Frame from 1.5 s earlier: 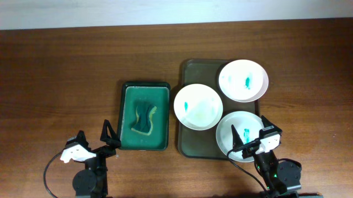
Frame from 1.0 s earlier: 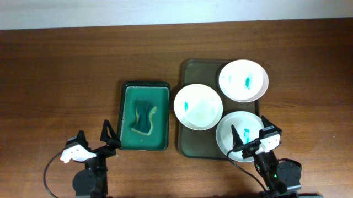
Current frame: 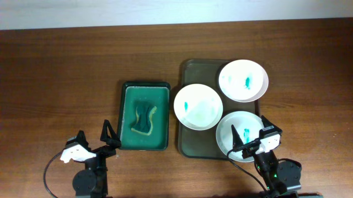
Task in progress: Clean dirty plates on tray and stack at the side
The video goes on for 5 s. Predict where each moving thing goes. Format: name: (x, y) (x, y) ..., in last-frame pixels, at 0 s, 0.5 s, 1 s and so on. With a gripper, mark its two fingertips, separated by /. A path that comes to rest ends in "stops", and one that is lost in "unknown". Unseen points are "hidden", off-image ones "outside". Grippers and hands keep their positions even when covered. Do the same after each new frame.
robot's left gripper: (83, 131)/(106, 121) (83, 131)/(106, 121) (83, 131)/(106, 121) (83, 131)/(106, 121) (83, 131)/(106, 121) (83, 131)/(106, 121) (83, 131)/(106, 121) (85, 129)/(108, 120) (82, 117)/(110, 107) (126, 115)/(144, 112) (145, 121)/(148, 121)
robot's right gripper: (233, 126)/(260, 117) (233, 126)/(260, 117) (233, 126)/(260, 117) (233, 126)/(260, 117) (233, 126)/(260, 117) (233, 126)/(260, 117) (233, 126)/(260, 117) (224, 132)/(248, 118) (225, 120)/(249, 107) (208, 110)/(227, 105) (212, 109)/(223, 106)

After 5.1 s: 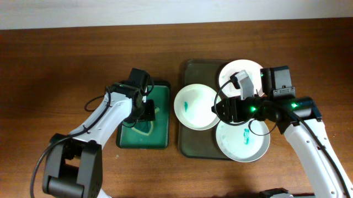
green and yellow sponge: (145, 119) (145, 121) (145, 124) (145, 117) (145, 110) (149, 106) (154, 102) (184, 100) (204, 107) (209, 108) (212, 107)
cream white plate: (198, 107) (198, 107) (198, 107) (195, 109) (193, 111) (195, 109) (198, 107) (208, 106) stops
pale blue plate: (243, 137) (243, 137) (243, 137) (243, 137) (243, 137) (243, 137) (243, 137) (247, 140) (249, 140) stops
robot's left gripper: (140, 119)/(153, 117) (142, 115)/(146, 114) (145, 123)/(145, 123) (143, 105)/(143, 105) (143, 104)/(143, 104) (144, 103)/(144, 103) (151, 102)/(151, 102) (182, 95)/(182, 95) (210, 107)/(210, 107) (190, 95)/(190, 95) (212, 99)/(212, 99)
robot's right gripper: (212, 109)/(223, 107) (213, 111)/(224, 109) (215, 117)/(226, 117) (199, 126)/(208, 131) (212, 126)/(212, 126) (220, 103)/(230, 101) (218, 110)/(223, 111) (232, 106)/(232, 106) (231, 107)/(231, 107) (228, 108)/(229, 108) (232, 108)/(232, 108)

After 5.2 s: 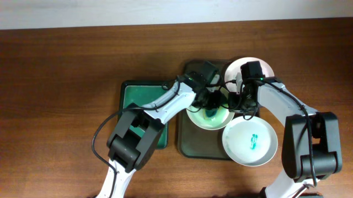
green and yellow sponge: (213, 107) (209, 103) (204, 99) (206, 99) (199, 98) (164, 101) (144, 116) stops
robot's left gripper: (219, 106)/(219, 106) (214, 117)/(214, 117) (193, 94)/(193, 94) (218, 95)/(218, 95) (197, 97)/(197, 97) (150, 83)/(150, 83) (141, 112)/(149, 111) (128, 105)/(156, 102) stops
robot's right gripper: (232, 108)/(232, 108) (230, 109)/(231, 109) (229, 108)/(229, 108) (232, 108)/(232, 108) (229, 108)/(229, 108) (229, 111)/(229, 111) (240, 100)/(240, 100) (233, 98)/(234, 98) (227, 97)/(228, 97) stops

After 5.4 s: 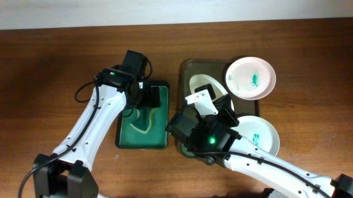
cream white plate: (212, 100) (224, 98) (311, 107) (304, 113) stops
pale pink plate: (251, 78) (251, 78) (251, 78) (251, 79) (249, 83) (243, 85) (236, 87) (230, 90) (220, 100) stops
robot's left gripper: (128, 105)/(156, 102) (128, 105)/(156, 102) (128, 105)/(156, 102) (128, 105)/(156, 102) (128, 106)/(156, 102) (128, 106)/(156, 102) (128, 106)/(156, 102) (129, 106)/(157, 102) (130, 106)/(157, 102) (131, 107)/(156, 104) (147, 108)/(147, 108)
robot's right gripper: (228, 97)/(228, 97) (250, 97)/(251, 97) (329, 124)/(329, 124) (282, 76)/(296, 81) (272, 84)/(272, 84) (267, 87)/(267, 87) (238, 94)/(239, 94) (250, 91)/(256, 92) (241, 104)/(241, 104) (244, 94)/(250, 95) (236, 101)/(242, 101)

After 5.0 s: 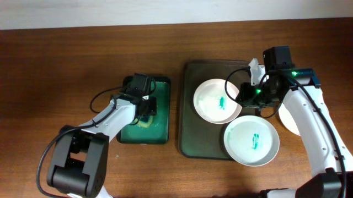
green and yellow sponge: (145, 114) (146, 114) (146, 116) (146, 115) (147, 96) (185, 83) (216, 101) (200, 100) (208, 97) (217, 106) (196, 104)
pale pink plate: (218, 101) (218, 101) (218, 101) (218, 101) (218, 101) (218, 101) (217, 103) (210, 103) (211, 102) (210, 106) (207, 107)
robot's left gripper: (147, 108)/(147, 108) (136, 119)/(150, 118) (140, 118)/(149, 117) (141, 118)/(151, 117) (147, 97)/(147, 97) (184, 79)/(184, 79) (220, 104)/(220, 104) (197, 104)/(197, 104) (211, 97)/(211, 97) (224, 109)/(224, 109) (188, 103)/(188, 103)
robot's right gripper: (236, 101)/(242, 101) (236, 101)/(242, 101) (236, 101)/(242, 101) (236, 100)/(242, 101) (247, 91)/(254, 92) (238, 103)/(242, 104) (237, 105)/(237, 105) (231, 107)/(231, 107) (232, 107)/(232, 108) (232, 108)/(232, 108) (229, 109)/(229, 109)

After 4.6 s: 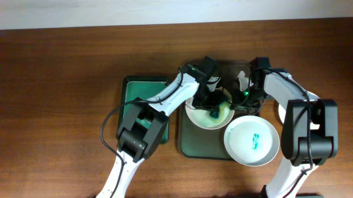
green and yellow sponge: (218, 108) (190, 103) (152, 95) (147, 107) (145, 115) stops
pale pink plate: (210, 107) (206, 107) (207, 107) (216, 101) (221, 95) (219, 94) (218, 93) (218, 92) (218, 91) (216, 91) (242, 85)
robot's left gripper: (219, 110)/(219, 110) (187, 103)/(187, 103) (150, 93)/(150, 93) (139, 111)/(154, 109) (127, 102)/(155, 98) stops
robot's right gripper: (231, 108)/(231, 108) (228, 109)/(228, 109) (228, 105)/(229, 105) (238, 105)/(238, 105) (243, 92)/(243, 92) (239, 92)/(240, 92) (235, 90)/(235, 90) (236, 90)/(236, 90) (236, 90)/(236, 90) (236, 90)/(236, 90) (249, 89)/(249, 89)

